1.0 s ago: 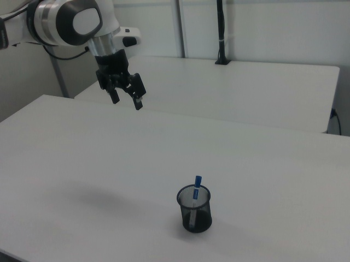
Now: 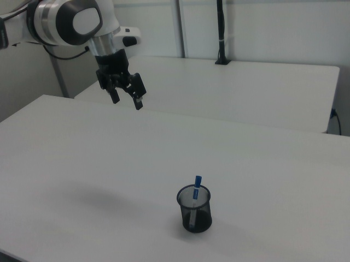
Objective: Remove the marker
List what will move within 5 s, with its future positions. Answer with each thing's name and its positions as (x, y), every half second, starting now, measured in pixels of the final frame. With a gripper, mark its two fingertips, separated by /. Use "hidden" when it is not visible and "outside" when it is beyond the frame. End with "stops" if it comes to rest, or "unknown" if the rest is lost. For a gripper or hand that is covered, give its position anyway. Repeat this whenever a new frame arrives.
blue and white marker: (195, 202) (195, 202) (195, 202) (195, 202) (195, 202) (194, 202) (193, 202) (193, 198) (168, 169) (139, 137) (122, 141)
black mesh pen cup: (195, 209) (195, 209) (195, 209) (195, 209) (195, 209) (195, 209) (194, 209) (187, 208) stops
gripper: (140, 108)/(119, 102) (141, 108)/(119, 102) (162, 117)/(133, 118) (194, 144)/(163, 146) (210, 173)/(181, 173) (208, 184)/(183, 179) (201, 183)/(191, 180) (200, 180)/(195, 178) (197, 152)/(192, 151) (157, 107)/(153, 105) (123, 126)/(119, 125)

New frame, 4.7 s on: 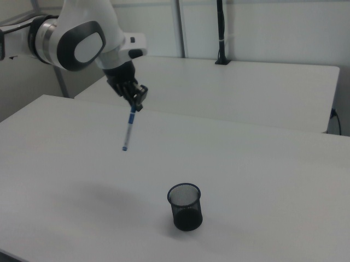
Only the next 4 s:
blue and white marker: (130, 126) (119, 148) (108, 170) (108, 174) (109, 177) stops
gripper: (141, 109)/(136, 107) (119, 136)/(115, 134) (118, 154)/(114, 153) (123, 161)/(119, 159) (129, 156)/(112, 151) (127, 130)/(109, 124) (124, 113)/(107, 106) (128, 108)/(108, 102) (135, 106)/(112, 101)

